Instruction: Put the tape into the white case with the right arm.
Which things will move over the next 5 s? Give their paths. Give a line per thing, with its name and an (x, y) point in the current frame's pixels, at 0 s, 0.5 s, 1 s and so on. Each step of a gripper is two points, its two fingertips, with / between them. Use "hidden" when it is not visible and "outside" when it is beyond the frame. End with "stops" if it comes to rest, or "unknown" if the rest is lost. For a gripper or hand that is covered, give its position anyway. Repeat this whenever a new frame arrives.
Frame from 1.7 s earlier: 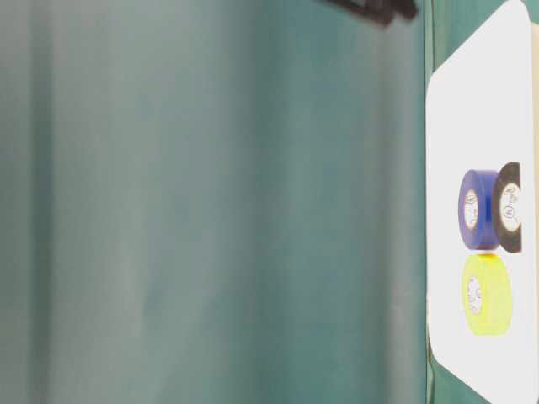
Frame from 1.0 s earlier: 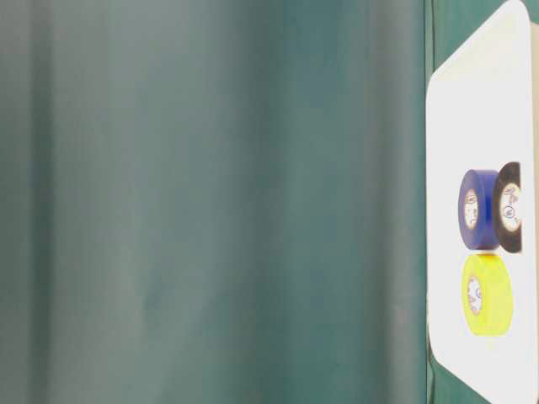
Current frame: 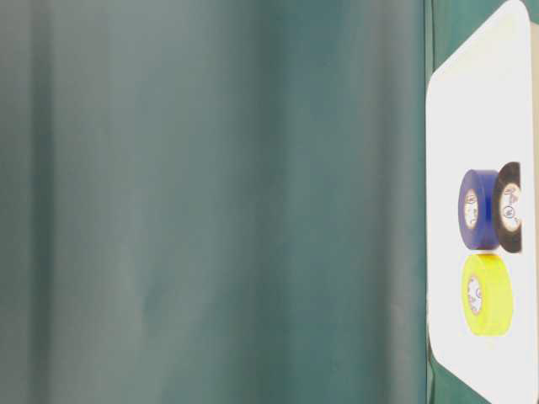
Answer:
white tape roll: hidden hidden hidden hidden hidden hidden hidden hidden (537, 81) (523, 77) (484, 84)
robot's right gripper: outside outside outside outside outside outside outside outside outside outside (500, 69)/(494, 72)

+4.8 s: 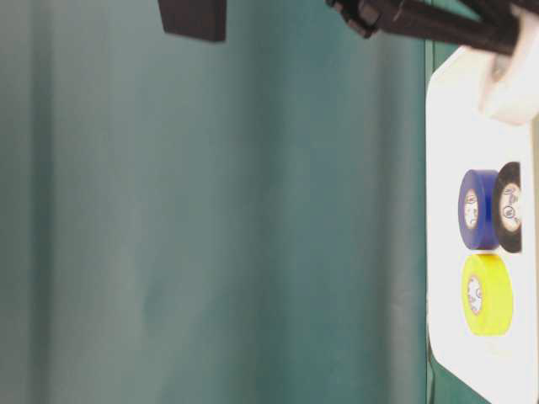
white tape roll: (513, 74) (450, 96) (433, 101) (453, 112) (492, 125) stops
robot's right gripper: outside/(537, 36) (462, 93)/(458, 93) (442, 108)/(439, 106) (444, 117)/(433, 110) (449, 103)/(429, 92) (442, 4)/(423, 4) outside outside outside outside outside

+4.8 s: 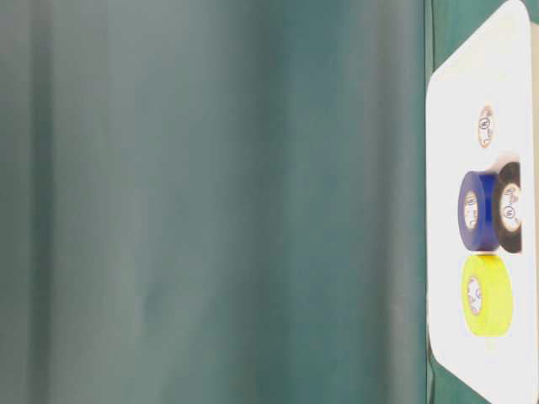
robot's right gripper: outside outside outside/(512, 144) outside outside outside outside outside outside outside outside

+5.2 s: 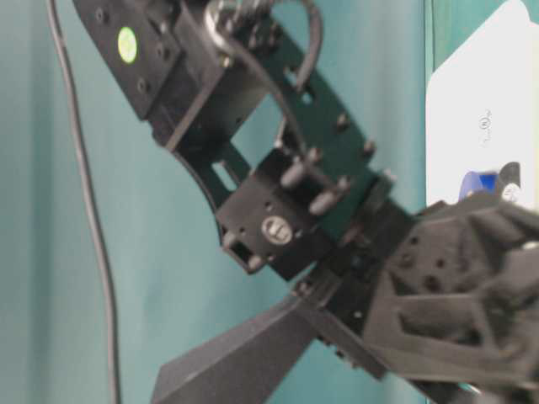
red tape roll: hidden (499, 360) (474, 318) (476, 318) (494, 318) (513, 318) stops
robot's right gripper: outside (470, 350)/(465, 343) (450, 312)/(446, 307) (451, 311)/(446, 306) (459, 306)/(433, 276) (439, 153)/(416, 140) outside outside outside outside outside

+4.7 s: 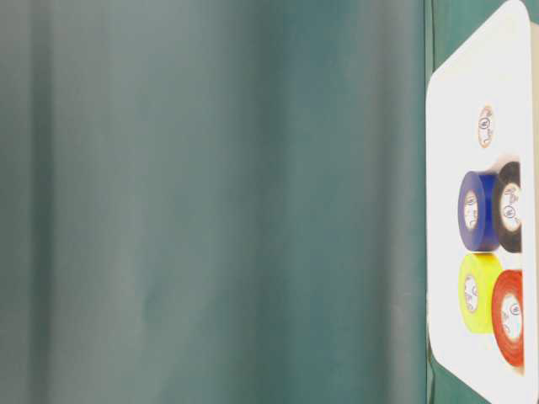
teal tape roll: hidden hidden hidden hidden hidden hidden hidden hidden (525, 248) (494, 240) (463, 206)
robot's right gripper: outside outside outside/(535, 130) outside outside outside outside outside outside (511, 243)/(505, 241) (480, 224)/(475, 221)

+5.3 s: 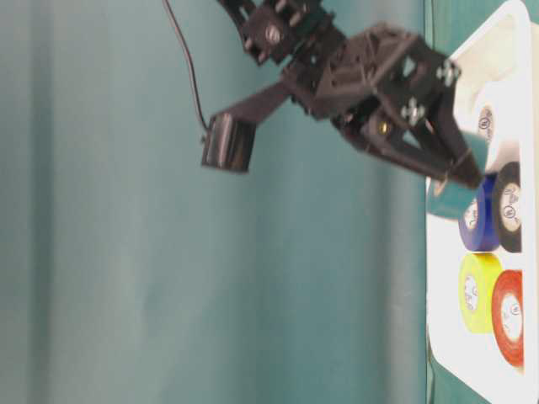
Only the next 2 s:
teal tape roll: (456, 175) (479, 129) (501, 115) stops
robot's right gripper: (471, 177)/(466, 175) (491, 123)/(486, 123) (508, 121)/(475, 118) (494, 102)/(457, 100) (463, 2)/(430, 14)

